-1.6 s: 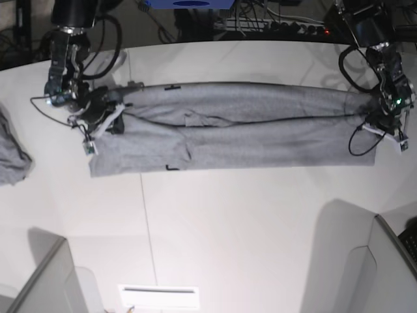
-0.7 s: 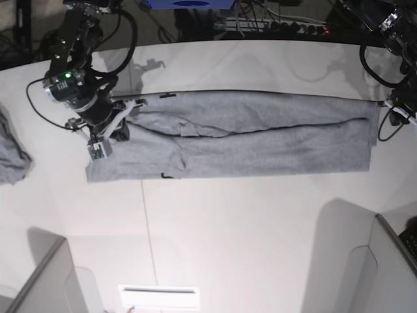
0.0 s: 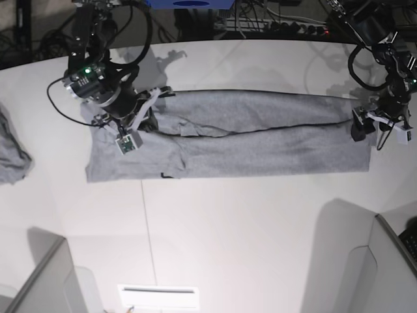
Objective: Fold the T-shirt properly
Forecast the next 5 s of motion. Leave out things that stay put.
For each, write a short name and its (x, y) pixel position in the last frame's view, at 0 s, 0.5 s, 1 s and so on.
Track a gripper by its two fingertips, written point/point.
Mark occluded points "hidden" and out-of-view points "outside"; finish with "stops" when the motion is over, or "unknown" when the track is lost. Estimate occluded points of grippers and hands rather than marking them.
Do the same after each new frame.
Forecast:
grey T-shirt with black lettering: (227, 135) (232, 134) (235, 132) (232, 132) (228, 132) (221, 132) stops
robot's left gripper: (379, 128)/(354, 137) (360, 137)/(352, 139) (377, 134)/(375, 135) (355, 137)/(352, 136) (303, 141)/(301, 140) (269, 141)/(267, 140) (264, 148)/(261, 147) (260, 147)/(257, 146) (258, 142)/(256, 141) (254, 151)/(232, 142) (198, 155)/(175, 140)

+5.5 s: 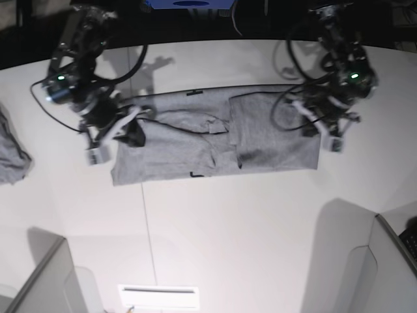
grey T-shirt with black lettering: (219, 132) (219, 132) (219, 132) (220, 132) (216, 134) (216, 136) (231, 136) (244, 134) (255, 132) stops
robot's left gripper: (303, 134)/(303, 134) (384, 101)/(384, 101) (381, 101)/(380, 101) (356, 112)/(356, 112) (329, 126)/(329, 126) (292, 136)/(292, 136) (310, 132)/(310, 132) (311, 128)/(311, 128) (324, 114)/(323, 114) (362, 96)/(362, 96) (362, 96)/(361, 96)
robot's right gripper: (141, 148)/(140, 148) (113, 158)/(97, 147) (152, 145)/(133, 141) (150, 143)/(142, 140) (141, 145)/(140, 145) (145, 165)/(142, 165) (202, 159)/(200, 160) (247, 146)/(245, 147) (262, 137)/(260, 138) (280, 141)/(278, 142) (272, 145)/(270, 146)

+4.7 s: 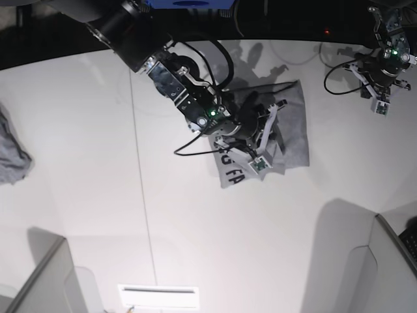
robot's left gripper: (363, 96)/(362, 96) (361, 95)/(361, 95) (362, 96)/(361, 96) (364, 96)/(364, 96) (403, 97)/(403, 97) (408, 94)/(408, 94) outside outside outside outside (389, 98)/(389, 98)
robot's right gripper: (273, 139)/(271, 140) (272, 147)/(270, 148) (273, 145)/(262, 149) (286, 138)/(264, 147) (304, 115)/(284, 129) (291, 145)/(280, 153) (220, 156)/(220, 156) (247, 142)/(247, 142) (297, 150)/(297, 150) (286, 136)/(286, 136) (290, 94)/(290, 94)

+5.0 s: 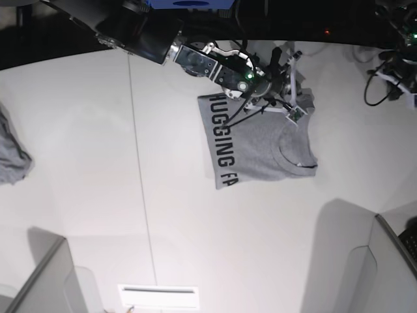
grey T-shirt with black lettering: (259, 134) (259, 134) (259, 134) (261, 131) (248, 120) (225, 104) (208, 106) (202, 109) (200, 112) (200, 115) (203, 122)
robot's left gripper: (389, 98)/(389, 98) (371, 130)/(356, 131) (317, 133)/(292, 136) (289, 126)/(281, 127) (284, 123)/(280, 122) (248, 125)/(245, 121) (213, 136)/(212, 131) (205, 138)/(206, 133) (208, 143)/(208, 137) (205, 145)/(205, 140) (211, 165)/(211, 149)
robot's right gripper: (290, 94)/(290, 94) (219, 117)/(219, 117) (212, 106)/(212, 106) (207, 107)/(207, 107) (149, 122)/(149, 122) (123, 104)/(123, 104) (116, 81)/(116, 81) (175, 86)/(175, 86) (183, 92)/(183, 92) (180, 95)/(180, 95) (178, 95)/(178, 95)

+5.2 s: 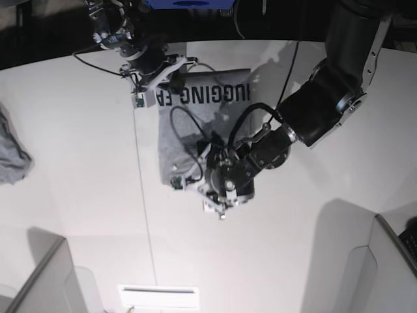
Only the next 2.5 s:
robot's left gripper: (208, 188)/(205, 158) (249, 217)/(237, 197) (264, 117)/(264, 117) (260, 9)/(260, 9) outside outside
robot's right gripper: (178, 96)/(178, 96) (147, 100)/(147, 100) (89, 74)/(89, 74) outside outside (143, 2)/(143, 2)

